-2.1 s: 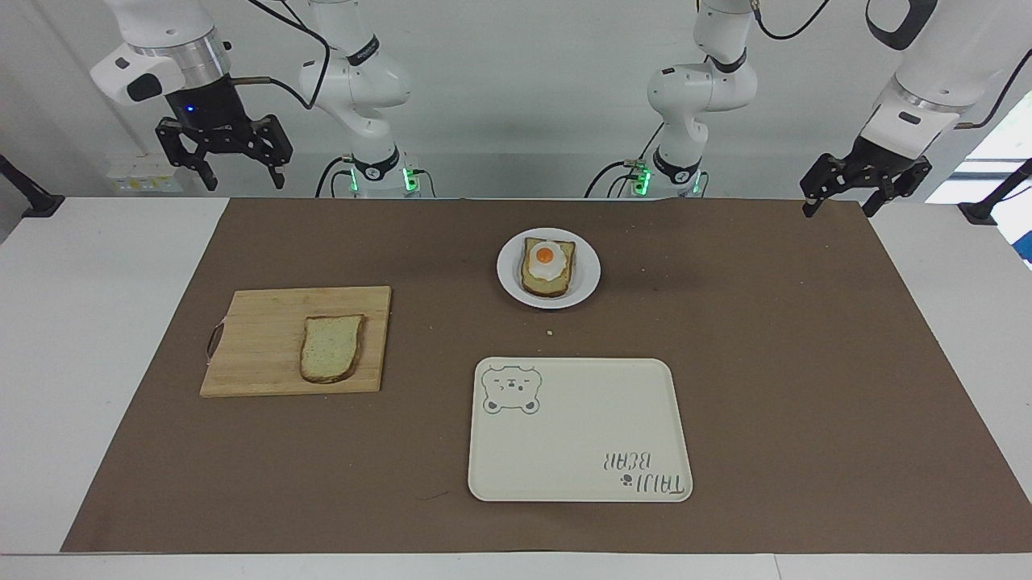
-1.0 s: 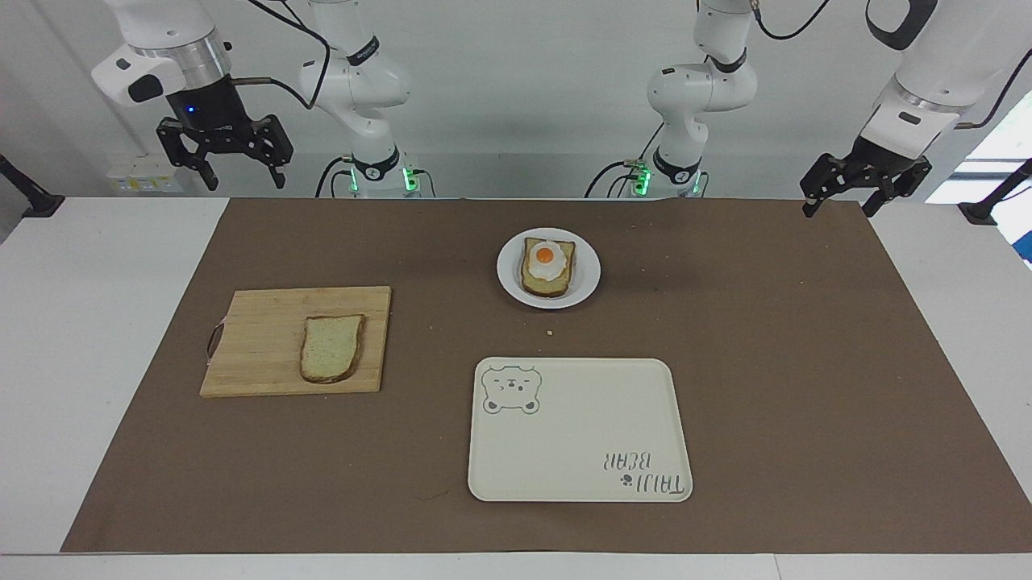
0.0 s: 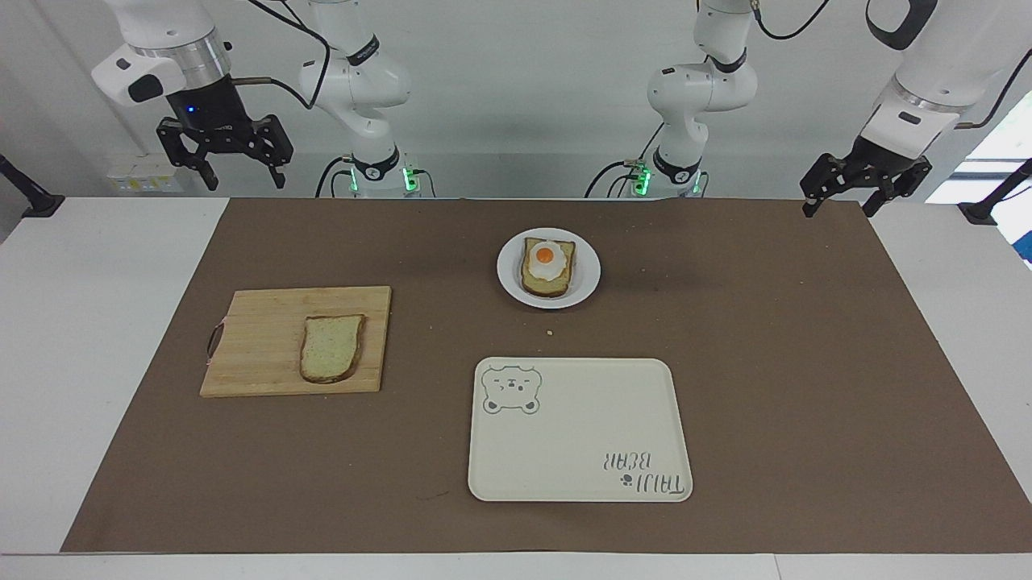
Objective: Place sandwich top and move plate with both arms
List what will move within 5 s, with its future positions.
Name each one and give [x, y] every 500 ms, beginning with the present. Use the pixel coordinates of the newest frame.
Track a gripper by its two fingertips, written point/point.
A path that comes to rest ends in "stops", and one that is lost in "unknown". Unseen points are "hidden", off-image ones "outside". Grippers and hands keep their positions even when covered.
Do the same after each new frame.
robot's right gripper: [216, 185]/[279, 184] [216, 185]/[279, 184] [216, 185]/[279, 184] [216, 185]/[279, 184] [216, 185]/[279, 184] [216, 185]/[279, 184] [216, 186]/[279, 184] [216, 186]/[279, 184] [228, 214]/[290, 211] [254, 258]/[313, 253] [284, 308]/[338, 302]

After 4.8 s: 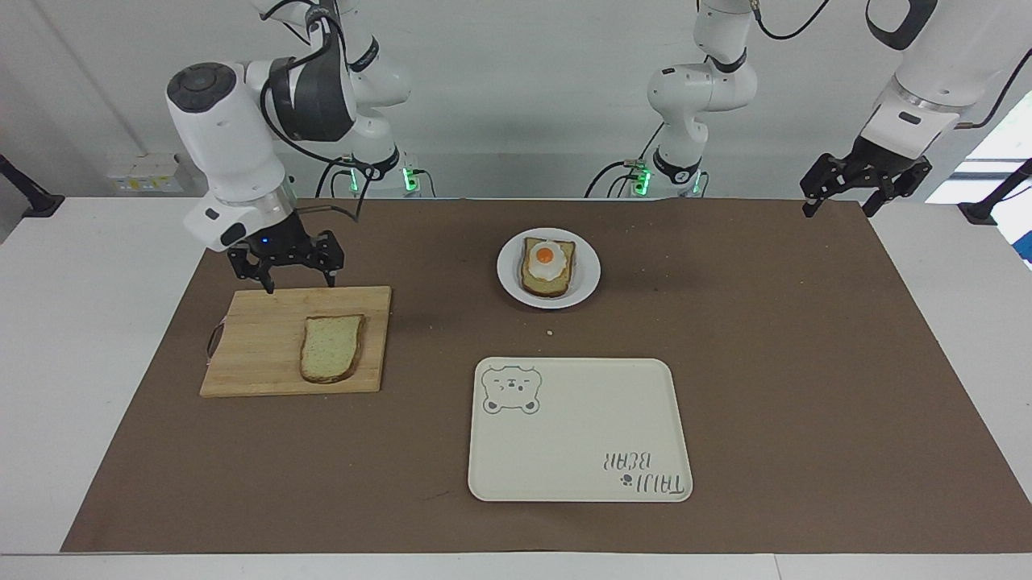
plain bread slice: [332, 348] [332, 348] [332, 348] [332, 348] [332, 348] [331, 348] [331, 348] [333, 348] [335, 335] [340, 307] [373, 284]
robot's right gripper: [273, 290]/[330, 284] [290, 320]/[342, 315] [286, 335]/[333, 330] [285, 351]/[328, 345] [289, 352]/[325, 348] [299, 353]/[321, 350] [305, 353]/[313, 352] [308, 352]/[311, 352] [309, 342]/[312, 341] [311, 306]/[315, 305] [345, 284]/[349, 283]

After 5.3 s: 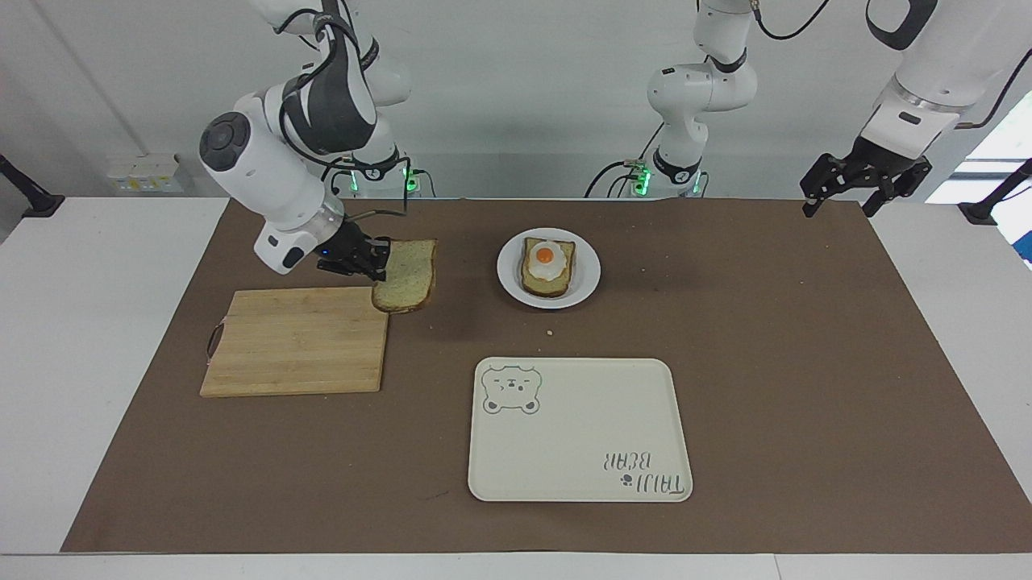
plain bread slice: [405, 275] [461, 270] [511, 262] [542, 265] [559, 267] stops
robot's right gripper: [380, 278]/[383, 277] [434, 271]/[438, 271] [479, 259]/[482, 259] [519, 267]/[523, 266] [541, 272]/[544, 271] [531, 265]/[534, 265] [530, 263]/[543, 261] [515, 269]/[557, 262] [461, 281]/[507, 277] [428, 269]/[477, 266] [363, 246]/[413, 243]

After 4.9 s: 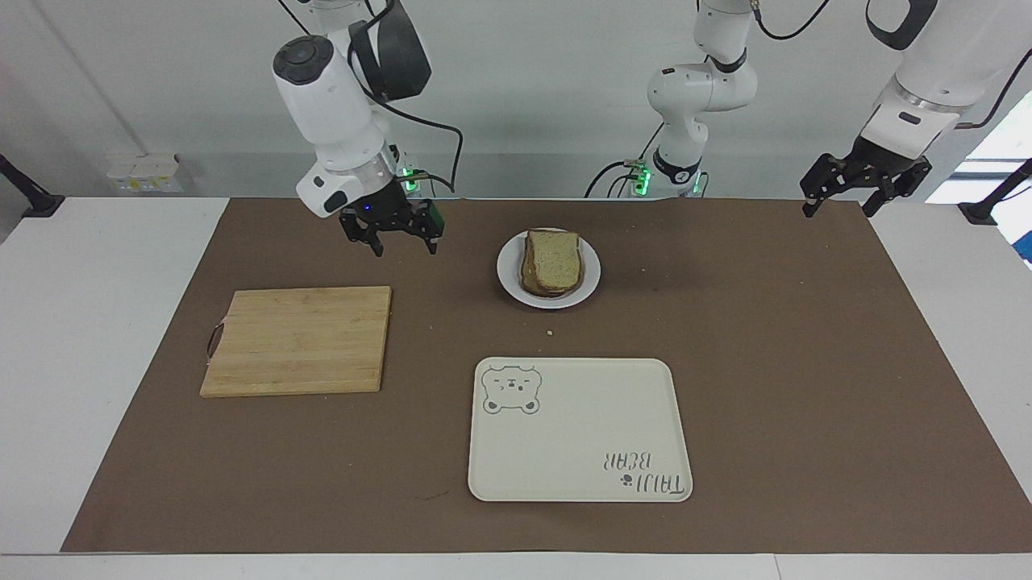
plain bread slice: [555, 261] [555, 261] [555, 261] [555, 261] [555, 261] [555, 261] [555, 260] [569, 253] [569, 252] [577, 255] [592, 274]
white round plate: [548, 267] [548, 267] [548, 267] [548, 267] [548, 267] [548, 267] [548, 267] [548, 267] [550, 267] [555, 271] [568, 291]
toast with fried egg: [548, 267] [548, 267] [548, 267] [548, 267] [548, 267] [548, 267] [548, 267] [548, 267] [548, 267] [554, 269] [567, 290]
robot's left gripper: [810, 212]/[866, 211] [787, 207]/[843, 209] [727, 217]/[770, 231] [667, 240]/[700, 262] [615, 258]/[641, 280] [591, 256]/[615, 277] [576, 262]/[593, 278] [581, 271]/[584, 274] [585, 275]/[588, 276] [595, 277]/[596, 279] [607, 290]/[608, 291]
robot's right gripper: [384, 253]/[434, 251] [314, 235]/[366, 235] [267, 223]/[321, 224] [234, 196]/[290, 197] [208, 170]/[266, 174] [210, 169]/[269, 174] [215, 167]/[274, 171] [217, 168]/[276, 172] [217, 168]/[276, 172] [222, 169]/[282, 172] [225, 169]/[285, 172]

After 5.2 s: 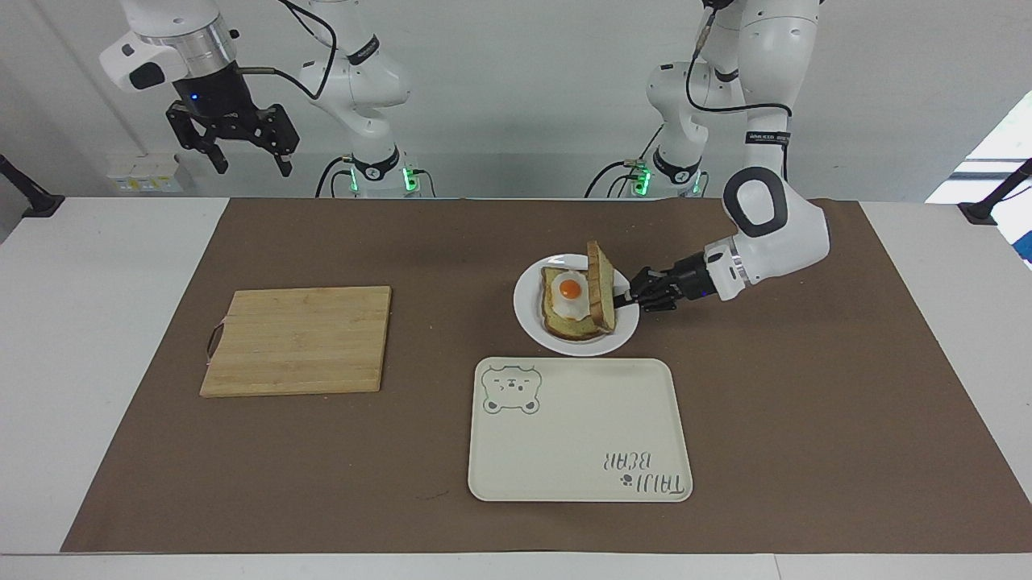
plain bread slice: [600, 287] [616, 343] [615, 387] [610, 402] [601, 413] [590, 417] stops
white round plate: [576, 304] [592, 361] [593, 403] [590, 418] [586, 426] stops
toast with fried egg: [574, 303] [589, 360] [590, 401] [586, 415] [581, 423] stops
robot's left gripper: [616, 305]/[618, 307] [636, 357]/[638, 359] [636, 400]/[638, 401] [632, 414]/[633, 415] [628, 417]/[637, 421] [639, 414]/[661, 424] [674, 404]/[700, 408] [750, 374]/[793, 374] [802, 301]/[855, 296] [853, 244]/[909, 240] [824, 230]/[878, 227]

